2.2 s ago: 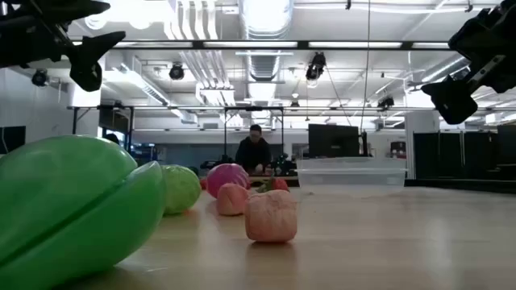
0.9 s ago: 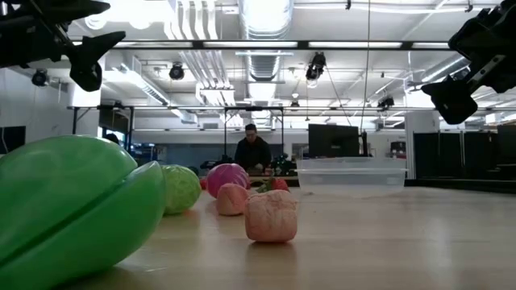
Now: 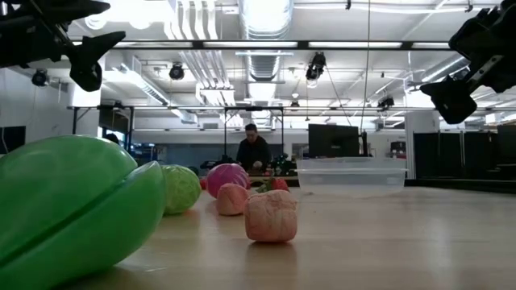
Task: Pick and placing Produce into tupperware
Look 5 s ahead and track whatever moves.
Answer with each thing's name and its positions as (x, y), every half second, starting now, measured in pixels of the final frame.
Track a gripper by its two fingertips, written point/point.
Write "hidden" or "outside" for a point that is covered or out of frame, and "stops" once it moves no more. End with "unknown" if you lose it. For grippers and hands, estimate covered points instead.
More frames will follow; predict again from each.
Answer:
red strawberry: (276, 189) (276, 189) (276, 189) (276, 189) (276, 189) (276, 189) (276, 189) (276, 189) (276, 189) (280, 182) (299, 143)
robot's left gripper: (119, 37)/(107, 16) (119, 36)/(106, 15) outside outside stops
robot's right gripper: (444, 57)/(416, 94) (399, 18)/(390, 58) outside/(375, 5) outside (350, 41)/(361, 57) (312, 57)/(313, 63) (293, 114)/(285, 119) (285, 171)/(281, 170) (273, 196)/(274, 190) (273, 204)/(274, 197) (279, 185)/(281, 182)

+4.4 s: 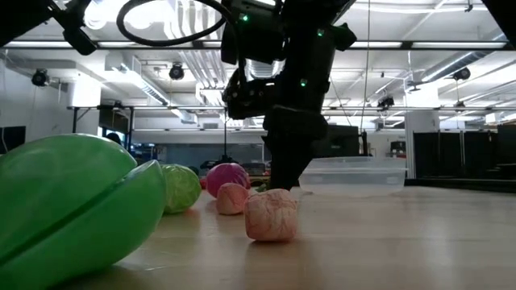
red strawberry: (276, 189) (295, 151) (319, 127) (357, 164) (360, 180) stops
robot's right gripper: (274, 206)/(275, 199) (275, 195)/(276, 191) (322, 117)/(327, 118) (349, 167)/(357, 166) (314, 133)/(327, 142) (269, 122)/(286, 137) (258, 170)/(281, 174) (259, 192)/(285, 189) (263, 212)/(280, 208) (263, 204)/(265, 204) (295, 141)/(295, 141)

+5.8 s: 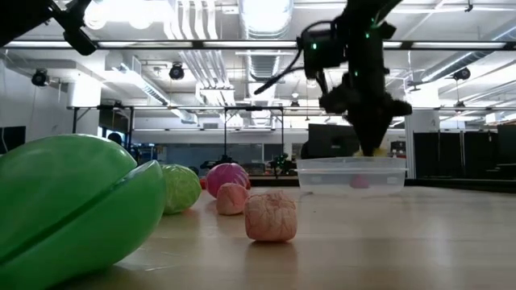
yellow toy produce: (370, 154) (381, 184) (383, 188) stops
purple cabbage: (228, 181) (228, 181) (228, 181) (228, 181) (228, 181) (228, 181) (228, 181) (228, 181) (227, 181) (232, 177) (268, 158)
robot's right gripper: (369, 160)/(369, 160) (382, 173)/(385, 172) (312, 131)/(323, 135) (259, 138)/(261, 143) (243, 142)/(228, 138) (240, 158)/(222, 149) (233, 170)/(216, 157) (234, 186)/(219, 173) (235, 188)/(223, 177) (229, 184)/(222, 177) (255, 155)/(253, 149)

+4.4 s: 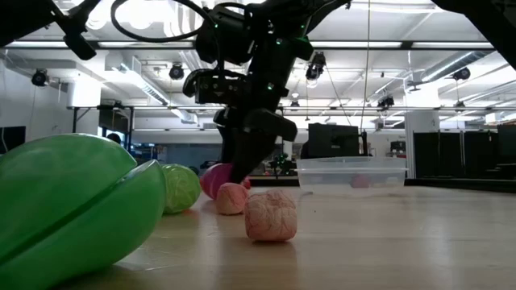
red strawberry: (360, 180) (360, 180) (388, 180) (407, 180) (407, 180) (407, 180) (407, 180) (407, 180) (407, 180) (407, 180) (423, 180)
yellow toy produce: (383, 188) (383, 188) (413, 188) (434, 188) (434, 188) (434, 188) (434, 188) (434, 188) (434, 188) (434, 188) (443, 188)
purple cabbage: (225, 181) (261, 162) (302, 168) (288, 179) (267, 179) (267, 179) (268, 174) (269, 163) (308, 172) (332, 179) (330, 179)
clear plastic tupperware: (352, 176) (352, 176) (380, 176) (399, 176) (399, 176) (399, 176) (399, 176) (399, 176) (399, 176) (399, 176) (409, 176)
robot's right gripper: (230, 185)/(223, 177) (231, 154)/(229, 149) (330, 134)/(330, 131) (349, 130)/(355, 130) (275, 171)/(278, 163) (262, 177)/(266, 169) (264, 191)/(270, 183) (265, 181)/(271, 175) (332, 132)/(335, 128) (323, 160)/(330, 157) (337, 175)/(338, 167)

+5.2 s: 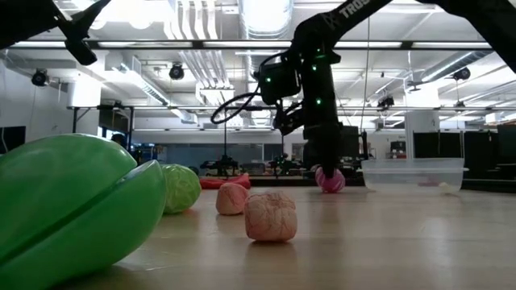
purple cabbage: (330, 179) (327, 179) (322, 179) (320, 175) (318, 164) (335, 140) (367, 120) (410, 140) (426, 160) (427, 175) (427, 175)
robot's right gripper: (330, 178)/(331, 170) (334, 192)/(334, 183) (329, 190)/(330, 185) (326, 186)/(328, 181) (324, 178)/(327, 174) (329, 143)/(334, 141) (374, 128)/(380, 124) (410, 151)/(423, 148) (427, 176)/(442, 172) (426, 177)/(443, 171) (394, 132)/(416, 135)

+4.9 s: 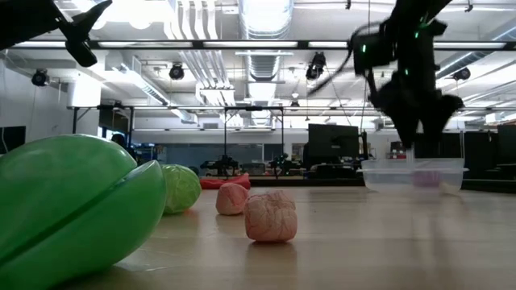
small orange toy produce: (181, 205) (181, 205) (181, 205) (181, 205) (181, 205) (182, 205) (182, 205) (182, 205) (182, 205) (195, 193) (256, 132)
robot's left gripper: (109, 3)/outside (109, 3)/outside outside outside outside outside stops
robot's right gripper: (408, 149)/(429, 148) (341, 83)/(358, 95) (267, 118)/(286, 128) (189, 144)/(212, 154) (168, 165)/(193, 173) (160, 184)/(185, 190) (163, 193)/(182, 195) (160, 196)/(172, 196) (166, 197)/(173, 196) (173, 188)/(179, 188) (239, 125)/(242, 125)

